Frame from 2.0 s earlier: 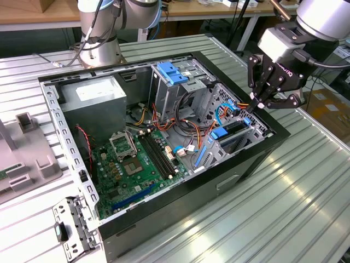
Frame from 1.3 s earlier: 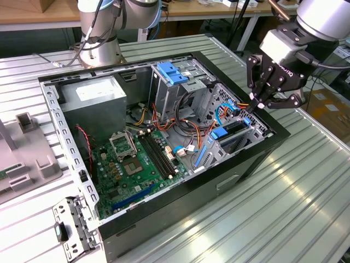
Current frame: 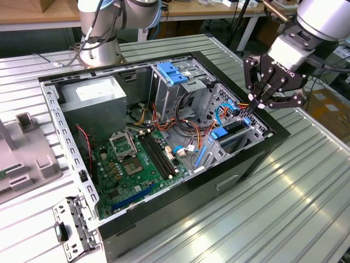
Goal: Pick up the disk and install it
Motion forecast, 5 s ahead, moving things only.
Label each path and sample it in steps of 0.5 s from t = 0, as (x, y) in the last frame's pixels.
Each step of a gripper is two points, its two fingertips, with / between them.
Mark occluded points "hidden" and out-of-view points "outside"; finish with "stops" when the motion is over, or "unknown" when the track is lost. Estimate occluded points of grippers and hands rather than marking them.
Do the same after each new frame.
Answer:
gripper: (250, 109)/(251, 110) (250, 110)/(250, 110) (250, 110)/(250, 110) (249, 110)/(250, 110) (249, 110)/(249, 111) (249, 111)/(249, 111) (249, 111)/(249, 111) (248, 112)/(249, 112) (248, 112)/(249, 112) (244, 110)/(253, 114) (240, 108)/(258, 115)

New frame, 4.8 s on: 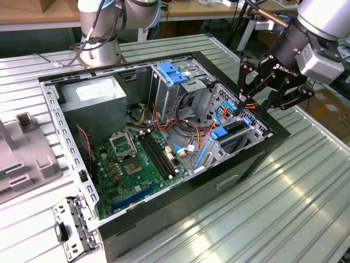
gripper: (243, 109)/(255, 114) (240, 108)/(258, 115) (243, 107)/(260, 114) (244, 107)/(261, 114) (246, 107)/(263, 114) (247, 107)/(264, 114) (250, 107)/(266, 113) (252, 106)/(268, 112) (254, 106)/(270, 112) (255, 105)/(271, 111) (257, 105)/(273, 111)

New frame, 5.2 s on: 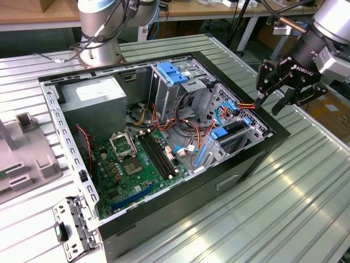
gripper: (258, 104)/(274, 111) (259, 105)/(275, 111) (257, 104)/(273, 110) (255, 103)/(270, 109) (251, 104)/(266, 110) (256, 107)/(260, 109) stops

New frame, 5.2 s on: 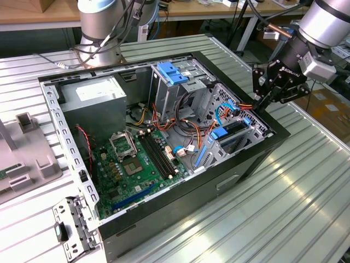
multicolored SATA power cable with black connector: (244, 106) (244, 105) (244, 105) (243, 103) (240, 102) (239, 104) (239, 107) (237, 111) (236, 114) stops
gripper: (255, 105)/(261, 108) (257, 106)/(260, 107) (257, 106)/(260, 107) (258, 103)/(261, 104) (253, 103)/(256, 104) (252, 105)/(255, 106) (251, 108)/(254, 109) (248, 112)/(251, 113) (248, 115)/(251, 116) (246, 117)/(249, 118) (246, 117)/(249, 118)

